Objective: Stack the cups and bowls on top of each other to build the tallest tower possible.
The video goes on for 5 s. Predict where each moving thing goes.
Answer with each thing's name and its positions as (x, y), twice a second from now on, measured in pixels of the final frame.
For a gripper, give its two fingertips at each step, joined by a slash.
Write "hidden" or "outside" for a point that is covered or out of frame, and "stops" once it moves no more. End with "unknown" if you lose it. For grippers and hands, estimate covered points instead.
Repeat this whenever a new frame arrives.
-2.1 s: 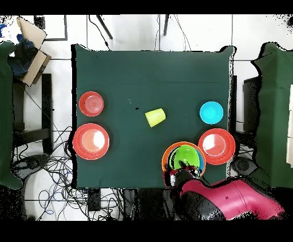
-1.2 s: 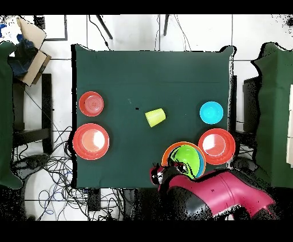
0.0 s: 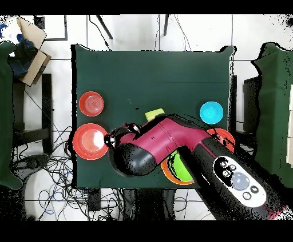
gripper: (114, 129)/(124, 124) (103, 132)/(112, 127) (107, 136)/(115, 130) (113, 143)/(120, 138) (111, 154)/(118, 149) (120, 157)/(127, 152) (132, 154)/(141, 152) (135, 149)/(145, 149) (128, 153)/(138, 153) (114, 155)/(123, 156) (107, 155)/(117, 155)

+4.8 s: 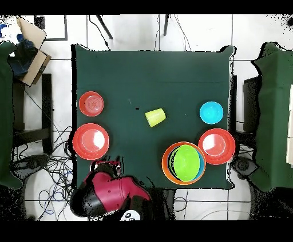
gripper: (108, 155)/(117, 155) (108, 150)/(117, 151) (108, 140)/(117, 141) (110, 145)/(118, 146) (111, 151)/(119, 152) (109, 155)/(117, 154) (101, 151)/(110, 150) (99, 146)/(108, 145) (101, 142)/(110, 141) (98, 142)/(107, 141) (99, 138)/(108, 137)

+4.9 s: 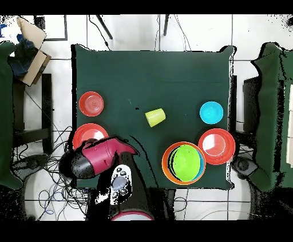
gripper: (98, 138)/(108, 138) (99, 138)/(108, 137) (101, 141)/(110, 140) (110, 141)/(118, 140) (115, 143)/(123, 141) (118, 144)/(125, 142) (117, 138)/(125, 136) (114, 137)/(122, 135) (103, 144)/(111, 142) (104, 136)/(111, 134) (106, 130)/(111, 129)

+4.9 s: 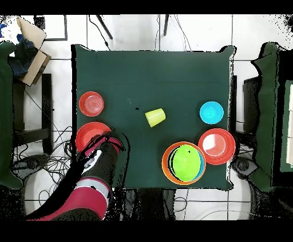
large red bowl: (94, 139) (94, 133) (98, 127) (109, 132) (114, 136) (128, 144) (134, 152) (135, 159) (140, 162) (148, 162) (152, 166)
small red bowl: (92, 104) (92, 104) (93, 98) stops
gripper: (106, 131)/(112, 129) (108, 126)/(111, 126) (112, 122)/(112, 122) (125, 131)/(125, 131) (130, 134)/(130, 134) (147, 141)/(147, 141) (157, 148)/(157, 148) (152, 152)/(152, 152) (156, 153)/(156, 153) (169, 154)/(169, 154) (173, 157)/(173, 157)

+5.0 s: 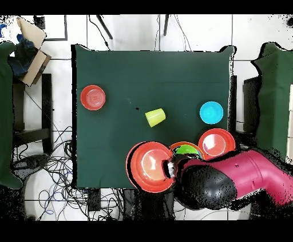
large red bowl: (152, 167) (155, 158) (164, 150) (172, 145) (179, 143) (181, 146) (184, 151) (195, 162) (201, 170) (200, 168) (197, 165)
gripper: (173, 157)/(173, 157) (175, 149)/(175, 149) (185, 135)/(185, 135) (194, 130)/(194, 130) (198, 129)/(198, 129) (199, 132)/(199, 132) (201, 138)/(201, 138) (214, 152)/(214, 152) (218, 162)/(218, 162) (210, 164)/(219, 160) (208, 164)/(217, 160)

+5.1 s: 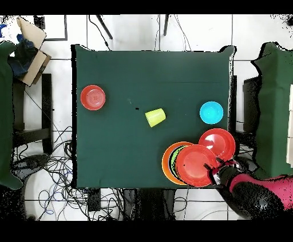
gripper: (206, 163)/(215, 159) (199, 159)/(208, 154) (194, 158)/(203, 153) (209, 170)/(219, 165) (188, 164)/(198, 157) (135, 143)/(144, 133) (99, 128)/(107, 118) (78, 121)/(86, 112) (93, 117)/(102, 110) (115, 131)/(124, 125) (135, 140)/(143, 134)

